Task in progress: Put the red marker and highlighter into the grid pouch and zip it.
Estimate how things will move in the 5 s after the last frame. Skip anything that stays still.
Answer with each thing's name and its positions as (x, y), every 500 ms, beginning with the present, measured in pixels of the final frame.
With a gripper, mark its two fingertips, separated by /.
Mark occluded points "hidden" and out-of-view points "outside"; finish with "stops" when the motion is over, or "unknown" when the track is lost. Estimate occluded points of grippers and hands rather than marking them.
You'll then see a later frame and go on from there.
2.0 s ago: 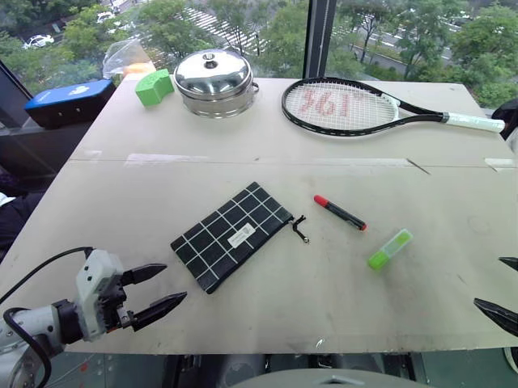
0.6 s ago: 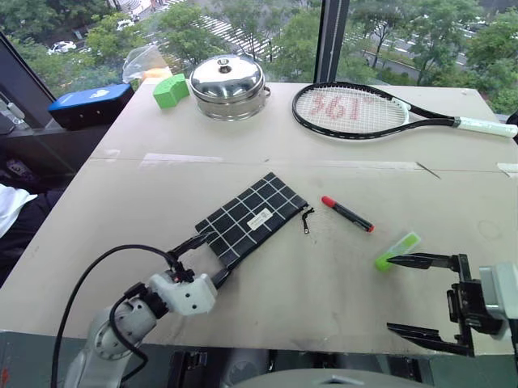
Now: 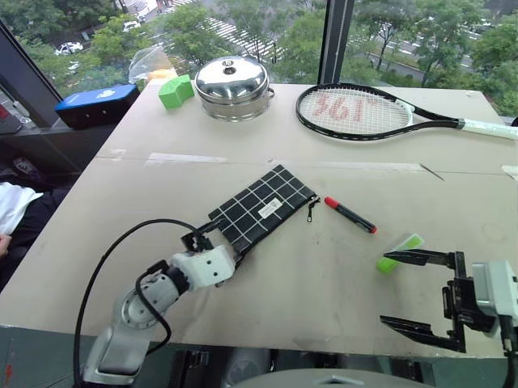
black grid pouch: (263, 210) (269, 201) (268, 196) (269, 195) (267, 193) (264, 190) (269, 188) (280, 186) (283, 186) stops
red marker: (350, 215) (350, 215) (347, 214) (346, 214) (344, 214) (341, 214) stops
left gripper: (224, 219)/(248, 251) (239, 217)/(257, 238) (248, 227)/(255, 232) (238, 204)/(259, 229) (244, 205)/(260, 224) (250, 211)/(257, 219) (255, 210)/(258, 212) (261, 201)/(264, 204) (265, 200)/(268, 203) (269, 198)/(271, 201) (272, 196)/(274, 199)
right gripper: (380, 318)/(383, 255) (376, 314)/(380, 253) (365, 312)/(373, 252) (360, 310)/(369, 251) (351, 291)/(365, 238) (338, 260)/(360, 217) (322, 211)/(344, 186) (321, 189)/(331, 179) (327, 186)/(331, 182) (319, 189)/(323, 185) (311, 192)/(315, 188)

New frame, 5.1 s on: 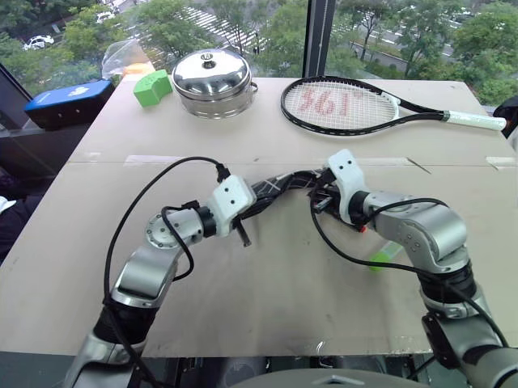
black grid pouch: (287, 184) (285, 190) (286, 192) (290, 188) (296, 183) (301, 188) (299, 195) (302, 191) (304, 185) (302, 179) (302, 173)
left gripper: (273, 196)/(275, 199) (272, 209)/(274, 213) (275, 214)/(277, 217) (277, 216)/(280, 219) (279, 216)/(282, 219) (281, 212)/(284, 216) (280, 211)/(282, 214) (280, 209)/(283, 212) (281, 206)/(283, 209) (279, 199)/(281, 203) (279, 194)/(281, 198)
right gripper: (309, 192)/(313, 188) (315, 196)/(318, 192) (311, 201)/(314, 197) (302, 209)/(304, 205) (298, 219)/(300, 215) (302, 224)/(304, 221) (303, 219)/(304, 216) (292, 220)/(293, 217) (286, 224)/(287, 221) (280, 222)/(281, 219) (276, 215)/(278, 212)

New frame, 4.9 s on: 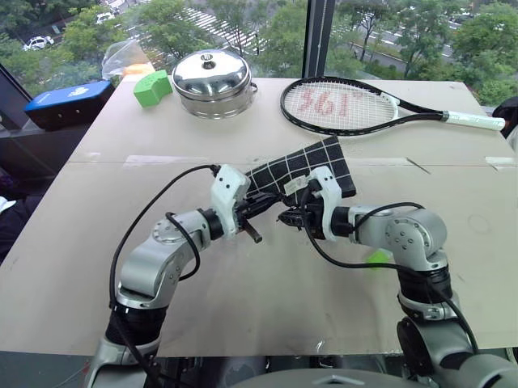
black grid pouch: (301, 172) (303, 175) (308, 179) (310, 184) (316, 175) (326, 178) (331, 176) (327, 179) (317, 182) (316, 188) (303, 184)
left gripper: (279, 195)/(282, 198) (278, 192)/(280, 196) (282, 194)/(284, 197) (290, 196)/(292, 199) (295, 182)/(297, 185) (299, 183)/(301, 186) (301, 187)/(304, 190) (300, 188)/(302, 191) (293, 191)/(296, 194) (292, 192)/(295, 196) (291, 196)/(294, 199)
right gripper: (278, 217)/(279, 214) (272, 206)/(274, 203) (280, 200)/(282, 197) (301, 199)/(303, 196) (308, 187)/(311, 183) (298, 194)/(300, 190) (292, 207)/(297, 197) (307, 200)/(316, 183) (327, 179)/(330, 175) (303, 192)/(308, 187) (305, 202)/(316, 174)

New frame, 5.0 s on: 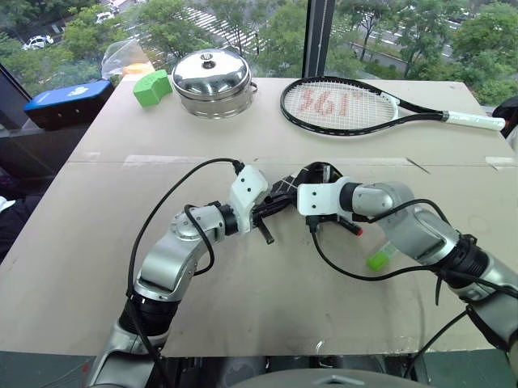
black grid pouch: (303, 184) (296, 190) (285, 185) (275, 181) (283, 183) (291, 184) (295, 182) (297, 184) (293, 185) stops
red marker: (337, 218) (337, 218) (342, 216) (346, 207) hidden hidden hidden hidden hidden hidden hidden
green highlighter: (389, 250) (389, 250) (389, 250) (389, 250) (389, 250) (393, 251) (389, 251) (390, 247) (393, 255) (395, 272) (403, 269)
left gripper: (291, 196)/(294, 199) (282, 192)/(284, 195) (270, 193)/(272, 197) (260, 195)/(262, 198) (270, 199)/(273, 202) (272, 200)/(274, 204) (277, 196)/(279, 200) (278, 199)/(281, 202) stops
right gripper: (305, 202)/(316, 174) (312, 210)/(333, 181) (333, 217)/(345, 200) (350, 216)/(356, 209) (313, 200)/(318, 190) (321, 205)/(332, 173) (376, 224)/(404, 213) (382, 239)/(399, 234) (387, 225)/(395, 221) (392, 257)/(397, 252) (387, 259)/(397, 254)

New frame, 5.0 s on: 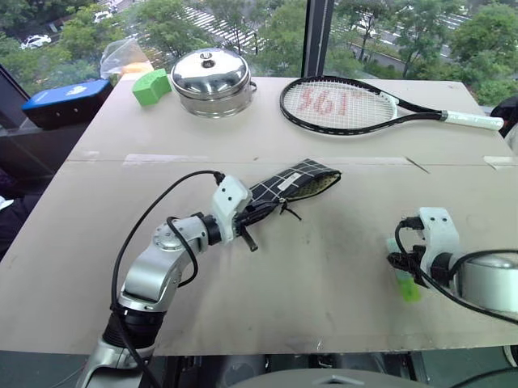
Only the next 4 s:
black grid pouch: (292, 184) (296, 181) (301, 182) (303, 184) (306, 184) (308, 183) (304, 184) (309, 182) (316, 185)
green highlighter: (403, 269) (367, 192) hidden hidden hidden (316, 181) (312, 182) hidden hidden
left gripper: (278, 203)/(280, 206) (281, 199)/(283, 202) (288, 195)/(291, 199) (293, 197)/(295, 200) (291, 195)/(294, 198) (289, 194)/(291, 197) (286, 193)/(288, 196) (286, 194)/(288, 197) (292, 198)/(294, 201)
right gripper: (387, 259)/(397, 254) (339, 193)/(348, 182) (301, 191)/(311, 170) (299, 202)/(310, 177) (292, 211)/(311, 191) (287, 202)/(299, 192) (290, 198)/(293, 195) (305, 195)/(308, 192) (361, 189)/(364, 186)

